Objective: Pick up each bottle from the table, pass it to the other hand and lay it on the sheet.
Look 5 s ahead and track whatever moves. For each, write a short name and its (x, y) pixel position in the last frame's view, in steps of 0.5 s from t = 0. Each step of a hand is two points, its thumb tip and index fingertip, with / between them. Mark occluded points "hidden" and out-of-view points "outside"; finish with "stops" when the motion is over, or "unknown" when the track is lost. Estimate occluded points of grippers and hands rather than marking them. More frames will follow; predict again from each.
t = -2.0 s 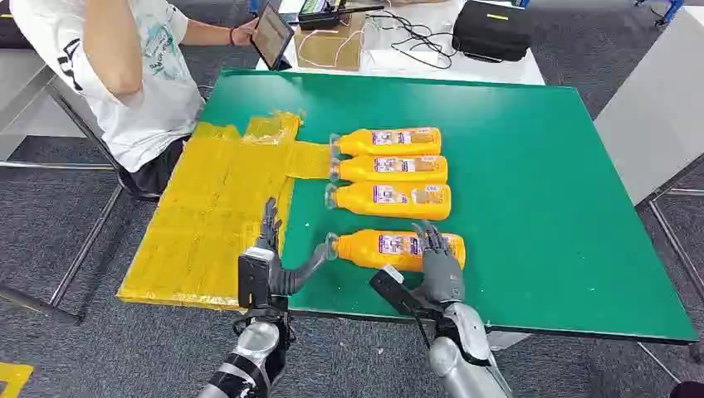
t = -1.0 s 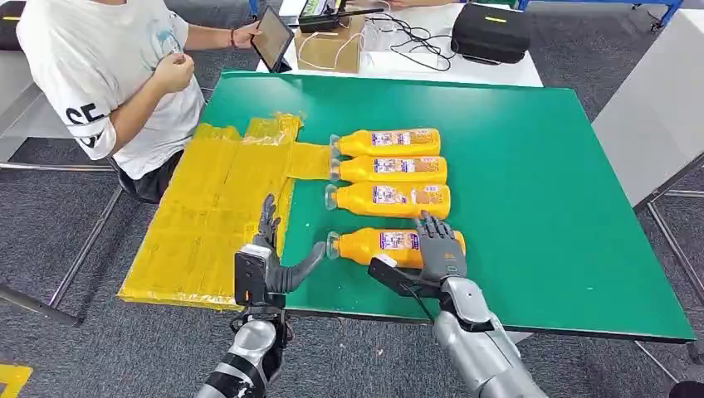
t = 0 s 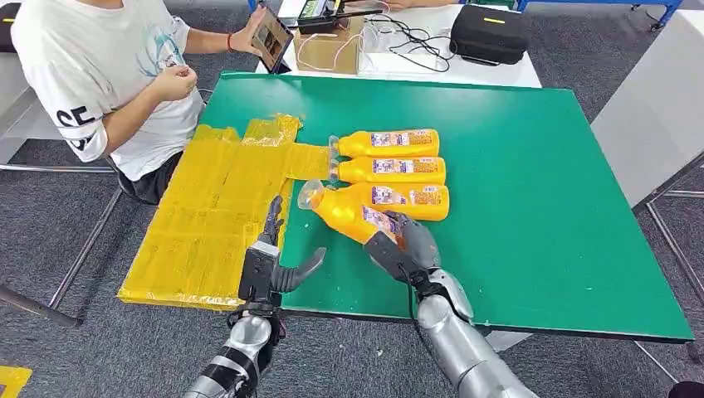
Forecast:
orange detergent bottle: (359, 221) (326, 213) (309, 216) (307, 220) (293, 219) (264, 223) (234, 227) (218, 229) stops
orange detergent bottle: (391, 200) (391, 200) (391, 200) (391, 200) (391, 200) (391, 200) (391, 200) (391, 200) (391, 200) (394, 219) (398, 244)
left robot hand: (323, 248)/(278, 197) (333, 248)/(292, 204) (325, 252)/(285, 215) (320, 254)/(281, 219) (311, 256)/(275, 215) (292, 254)/(264, 212) (273, 253)/(253, 209) (262, 250)/(248, 204) (264, 246)/(251, 196) (258, 225)/(235, 180) (261, 214)/(248, 178)
right robot hand: (376, 251)/(388, 212) (343, 244)/(354, 206) (318, 249)/(337, 215) (306, 259)/(331, 220) (306, 266)/(334, 213) (318, 258)/(348, 202) (330, 250)/(362, 190) (336, 246)/(368, 185) (333, 250)/(362, 187) (343, 257)/(371, 196) (357, 267)/(383, 207)
human hand on the left: (187, 67)/(195, 73) (187, 67)/(195, 73) (178, 49)/(191, 51) (164, 21)/(183, 18) outside outside outside (161, 34)/(180, 31) (163, 48)/(181, 49) (331, 191)/(325, 209) (355, 217)/(358, 242)
human hand on the right: (262, 53)/(263, 7) (255, 44)/(256, 4) (231, 51)/(233, 32) (227, 53)/(231, 44) (237, 52)/(239, 41) (247, 51)/(244, 36) (256, 50)/(250, 31) (256, 50)/(248, 30) (240, 53)/(236, 36) (235, 58)/(237, 47) (236, 51)/(239, 42)

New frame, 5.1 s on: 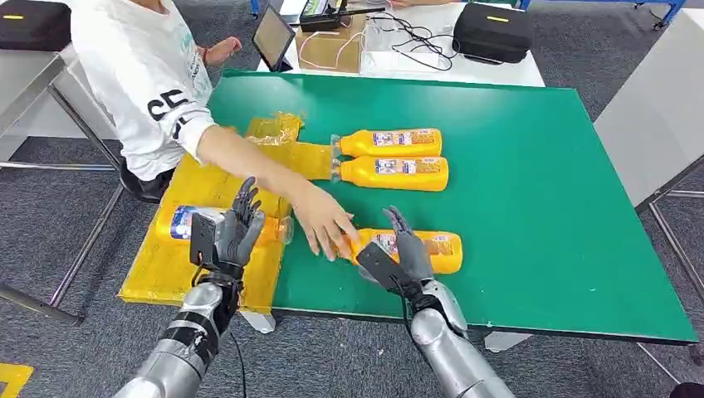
orange detergent bottle: (221, 225) (222, 225) (223, 187) (225, 124) (241, 113) (247, 114) stops
orange detergent bottle: (398, 250) (396, 249) (394, 239) (392, 224) (358, 206) (317, 195) (293, 194) (285, 199) (265, 192) (246, 196) (238, 218)
left robot hand: (262, 212)/(252, 178) (283, 226)/(259, 179) (295, 231)/(265, 179) (300, 231)/(271, 178) (314, 235)/(287, 183) (325, 243)/(295, 198) (321, 248)/(289, 208) (312, 252)/(278, 211) (291, 231)/(247, 196) (265, 216)/(224, 184) (249, 231)/(229, 197)
right robot hand: (360, 269)/(386, 209) (379, 270)/(405, 215) (391, 261)/(414, 216) (398, 245)/(415, 213) (369, 248)/(383, 204) (333, 247)/(346, 199) (310, 254)/(324, 202) (295, 264)/(313, 208) (300, 261)/(322, 201) (316, 250)/(344, 189) (326, 243)/(355, 182)
human hand on the left: (353, 217)/(360, 242) (234, 204)/(238, 228) (188, 166)/(191, 186) (191, 112)/(193, 126) (207, 100)/(212, 112) (252, 74)/(261, 84) (280, 56)/(290, 64) (280, 57)/(291, 65) (279, 51)/(289, 61) (305, 85)/(309, 100) (348, 160)/(343, 173)
human hand on the right: (236, 49)/(239, 41) (233, 46)/(236, 35) (230, 47)/(233, 36) (228, 51)/(231, 40) (243, 35)/(246, 24) (256, 24)/(260, 24) (257, 23)/(262, 30) stops

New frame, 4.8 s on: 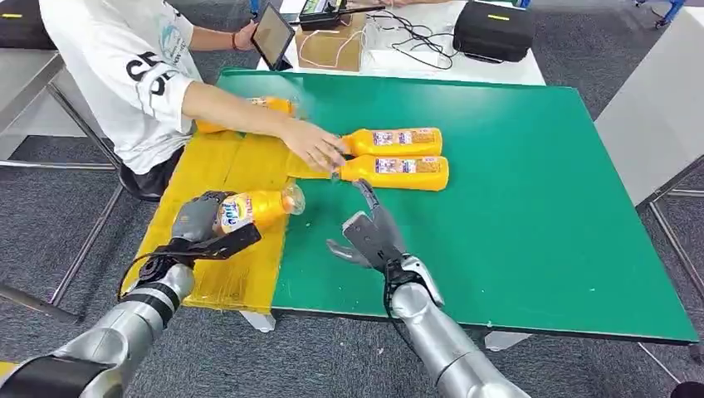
orange detergent bottle: (242, 212) (231, 227) (230, 227) (228, 228) (227, 228) (227, 229) (228, 230) (229, 230) (225, 225) (221, 218) (218, 209)
orange detergent bottle: (393, 173) (391, 176) (398, 221) (400, 250) (405, 258) (415, 256) (442, 271) (453, 280) stops
left robot hand: (253, 225)/(229, 192) (244, 240)/(229, 204) (243, 238)/(233, 199) (239, 241)/(233, 197) (238, 238)/(224, 188) (241, 227)/(211, 172) (249, 217)/(215, 162) (248, 212)/(211, 160) (253, 210)/(215, 158) (261, 208)/(223, 155) (261, 209)/(223, 157)
right robot hand: (328, 242)/(357, 181) (324, 245)/(352, 183) (325, 250)/(350, 184) (328, 252)/(351, 185) (342, 255)/(366, 193) (362, 260)/(389, 205) (391, 272)/(416, 225) (402, 280)/(427, 233) (400, 270)/(427, 219) (396, 255)/(425, 200) (393, 256)/(423, 200)
human hand on the left: (347, 147)/(344, 164) (351, 178)/(342, 188) (345, 210)/(337, 231) (343, 233)/(334, 261) (329, 233)/(334, 254) (307, 220)/(335, 229) (256, 212)/(287, 219) (238, 209)/(259, 218) (227, 202)/(235, 218) (216, 194)/(211, 218) (215, 188)/(198, 213)

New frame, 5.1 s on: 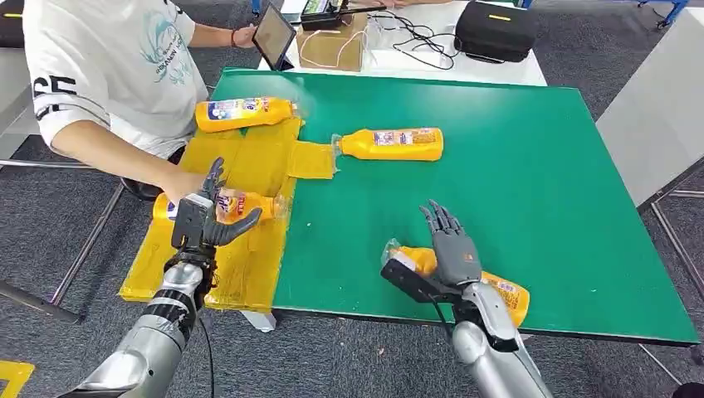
orange detergent bottle: (218, 207) (213, 174) (217, 154) (226, 142) (235, 130) stops
orange detergent bottle: (458, 283) (458, 283) (455, 282) (449, 280) (444, 278) (430, 271) (415, 264) (404, 262) stops
left robot hand: (260, 210)/(221, 158) (253, 214)/(212, 164) (250, 217)/(210, 167) (250, 219)/(211, 170) (250, 222)/(212, 172) (256, 219)/(219, 169) (261, 218)/(226, 167) (257, 228)/(220, 175) (259, 231)/(222, 178) (270, 226)/(236, 173) (278, 222)/(246, 169)
right robot hand: (393, 261)/(422, 207) (405, 294)/(432, 229) (420, 307)/(449, 242) (438, 307)/(470, 249) (455, 307)/(492, 257) (465, 284)/(504, 244) (469, 265)/(510, 230) (458, 285)/(498, 233) (440, 289)/(477, 229) (411, 268)/(442, 213) (387, 253)/(414, 201)
human hand on the left: (218, 187)/(199, 211) (230, 158)/(212, 179) (266, 166)/(253, 186) (319, 198)/(311, 219) (371, 231)/(369, 252) (360, 202)/(365, 220) (321, 157)/(330, 173) (235, 110)/(235, 123) (184, 79)/(181, 89) (186, 72)/(187, 79) (187, 67)/(192, 72)
human hand on the right: (255, 28)/(260, 33) (254, 26)/(259, 32) (253, 25)/(259, 31) (254, 24)/(259, 31) (255, 23)/(260, 30) (255, 26)/(260, 32) (254, 28)/(259, 34) (253, 26)/(258, 32) (254, 22)/(259, 29) (258, 16)/(262, 24) (262, 12)/(264, 21)

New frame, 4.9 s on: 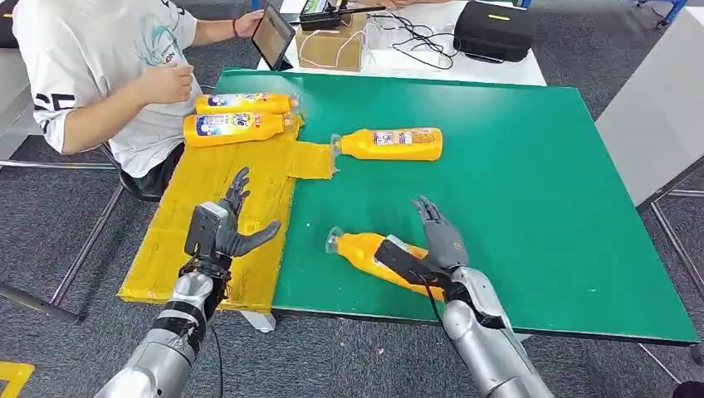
orange detergent bottle: (398, 263) (402, 256) (404, 251) (403, 248) (397, 238) (367, 205) (332, 179) (303, 187) (298, 201) (286, 198) (235, 184)
left robot hand: (278, 222)/(246, 168) (278, 223)/(246, 170) (278, 225)/(245, 172) (276, 226)/(245, 174) (279, 227)/(249, 175) (297, 225)/(273, 175) (314, 224)/(293, 179) (316, 227)/(288, 189) (319, 224)/(279, 193) (309, 214)/(265, 184) (253, 211)/(223, 166)
right robot hand: (387, 251)/(415, 200) (385, 262)/(411, 207) (387, 269)/(411, 215) (395, 271)/(416, 224) (396, 268)/(416, 226) (371, 246)/(391, 200) (342, 230)/(361, 181) (311, 242)/(333, 194) (297, 253)/(320, 198) (305, 250)/(332, 187) (341, 233)/(380, 168)
human hand on the left: (187, 66)/(192, 71) (186, 70)/(192, 76) (187, 74)/(193, 79) (188, 76)/(195, 82) (188, 76)/(196, 82) (184, 67)/(198, 72) (202, 54)/(218, 59) (199, 46)/(208, 55) (300, 100)/(310, 102) (362, 132)/(358, 150) (373, 137)/(366, 163)
human hand on the right: (262, 12)/(264, 21) (260, 12)/(263, 21) (259, 20)/(261, 23) (258, 39)/(255, 29) (257, 55)/(251, 33) outside outside outside outside outside outside

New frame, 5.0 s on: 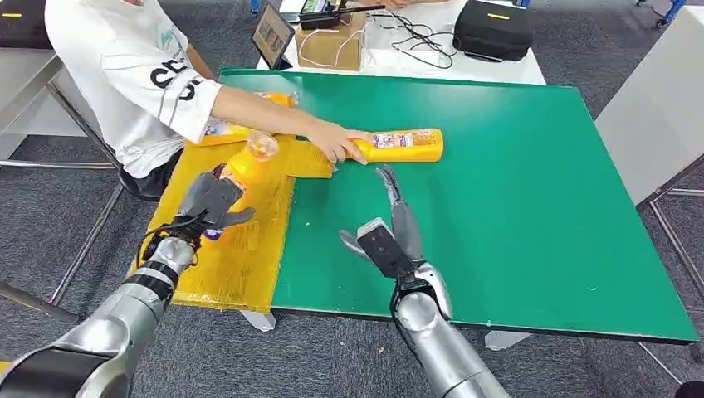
orange detergent bottle: (235, 184) (213, 196) (204, 217) (204, 218) (204, 220) (204, 221) (204, 221) (204, 221) (204, 221) (204, 221) (210, 211)
orange detergent bottle: (391, 145) (395, 157) (398, 168) (401, 199) (396, 239) (393, 256) (392, 255) (391, 254) (392, 251) (393, 245) (370, 225)
left robot hand: (253, 211)/(223, 166) (225, 211)/(208, 177) (229, 229)/(218, 195) (233, 237)/(227, 197) (237, 240)/(230, 193) (237, 232)/(229, 184) (234, 218)/(226, 173) (231, 204)/(224, 162) (252, 209)/(236, 159) (275, 215)/(251, 158) (283, 205)/(256, 152)
right robot hand: (341, 233)/(380, 168) (355, 235)/(396, 169) (354, 236)/(394, 169) (348, 238)/(382, 172) (345, 242)/(377, 178) (356, 250)/(384, 190) (374, 260)/(400, 207) (393, 270)/(415, 224) (403, 271)/(423, 228) (412, 267)/(429, 229) (395, 267)/(409, 223)
human hand on the left: (373, 137)/(366, 163) (376, 148)/(368, 174) (381, 159)/(371, 185) (379, 189)/(368, 214) (367, 225)/(359, 256) (329, 211)/(324, 242) (277, 163)/(274, 189) (225, 115)/(224, 136) (200, 153)/(196, 179) (186, 196)/(179, 227) (189, 187)/(185, 214)

